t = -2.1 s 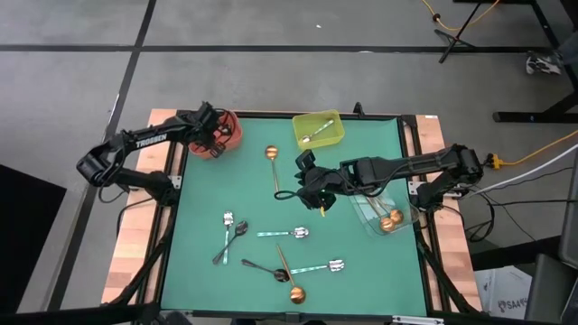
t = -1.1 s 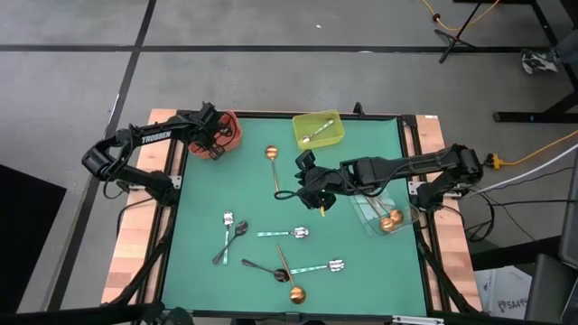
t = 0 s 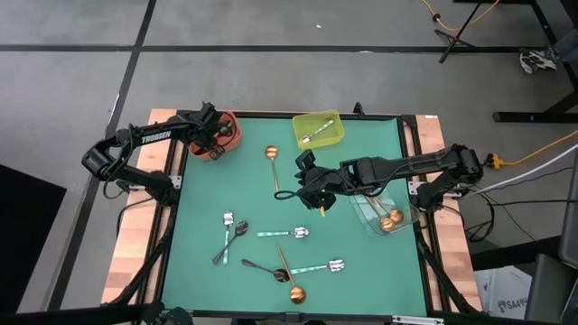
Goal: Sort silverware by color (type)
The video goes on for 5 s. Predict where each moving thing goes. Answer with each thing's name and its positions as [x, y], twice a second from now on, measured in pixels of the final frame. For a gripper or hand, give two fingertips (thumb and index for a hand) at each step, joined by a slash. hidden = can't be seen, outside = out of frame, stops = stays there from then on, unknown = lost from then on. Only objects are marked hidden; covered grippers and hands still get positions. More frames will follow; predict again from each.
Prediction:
robot's left gripper: [208, 140]/[212, 143] [208, 140]/[212, 143] [207, 135]/[211, 139] [212, 132]/[216, 136] [221, 137]/[225, 141] [231, 150]/[234, 154] [239, 160]/[241, 165] [241, 165]/[243, 170] stops
robot's right gripper: [299, 181]/[296, 175] [299, 181]/[296, 175] [299, 181]/[297, 175] [299, 181]/[297, 175] [299, 181]/[297, 175] [298, 187]/[296, 182] [295, 200]/[293, 194] [291, 207]/[289, 201] [288, 215]/[287, 209] [285, 225]/[285, 219] [282, 237]/[281, 231]

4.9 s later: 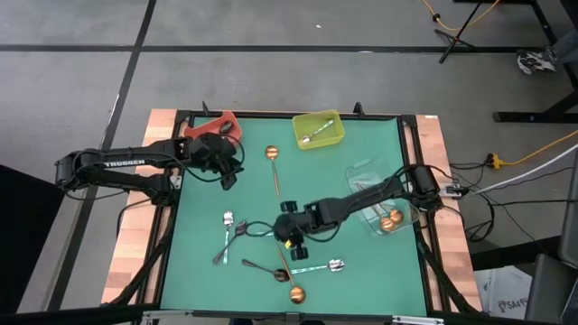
silver spoon: [284, 233] [284, 233] [284, 234] [284, 234] [284, 235] [284, 229] [285, 204] [288, 173] [295, 152] [303, 136] [312, 123]
robot's right gripper: [281, 238]/[280, 232] [283, 236]/[282, 230] [282, 234]/[282, 228] [282, 240]/[281, 234] [281, 237]/[281, 236] [281, 231]/[281, 231] [283, 203]/[283, 203] [286, 171]/[286, 171] [297, 152]/[297, 152] [316, 125]/[316, 124] [324, 117]/[324, 117]

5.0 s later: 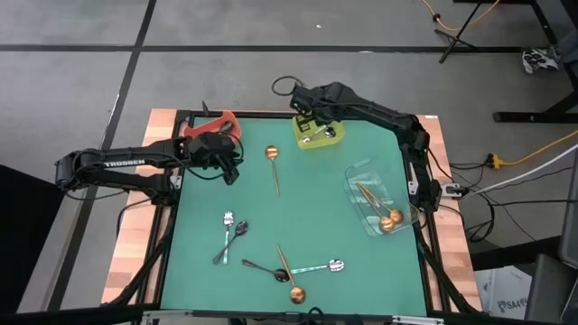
robot's right gripper: [324, 117]/[324, 117] [327, 124]/[328, 124] [313, 114]/[313, 114] [315, 108]/[315, 109] [321, 113]/[321, 113] [320, 121]/[320, 121] [320, 123]/[321, 124] stops

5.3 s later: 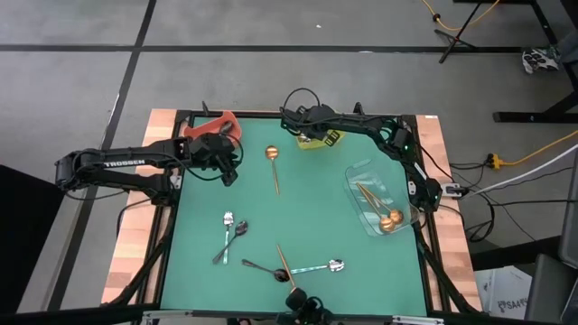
human hand: outside outside outside outside [317, 321]/[320, 315] [280, 321]/[283, 315] [278, 322]/[282, 314] stops
robot's right gripper: [319, 122]/[322, 125] [319, 122]/[322, 125] [319, 113]/[322, 116] [317, 95]/[322, 95] [299, 105]/[301, 101] [269, 123]/[269, 119] [267, 137]/[264, 132] [267, 144]/[264, 140] [273, 159]/[269, 156] [277, 166]/[273, 165] [276, 169]/[272, 167]

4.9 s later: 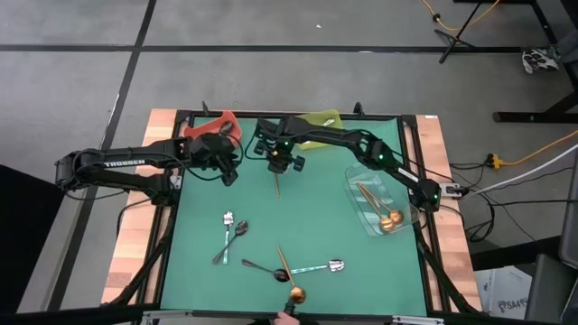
copper spoon: [274, 169] [274, 169] [274, 169] [275, 169] [276, 165] [277, 161] [277, 156] [278, 149] [285, 141] [299, 132] [314, 123]
robot's right gripper: [276, 168]/[272, 167] [277, 167]/[273, 166] [279, 167]/[275, 166] [276, 169]/[276, 168] [277, 170]/[277, 170] [278, 167]/[278, 167] [280, 153]/[280, 153] [281, 147]/[281, 147] [288, 132]/[288, 132] [305, 108]/[305, 108] [326, 113]/[326, 113]

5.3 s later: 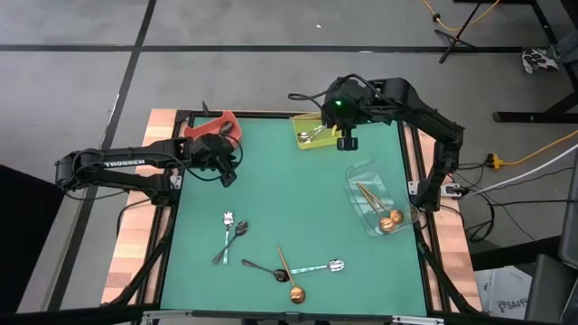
copper spoon: [322, 117] [342, 115] [359, 108] [381, 146] [380, 176] [380, 189] [379, 202] [377, 204] stops
robot's right gripper: [334, 118]/[334, 118] [345, 115]/[345, 115] [364, 110]/[364, 110] [382, 148]/[382, 148] [381, 179]/[381, 179] [383, 197]/[383, 197] [382, 200]/[382, 200] [379, 204]/[379, 204] stops

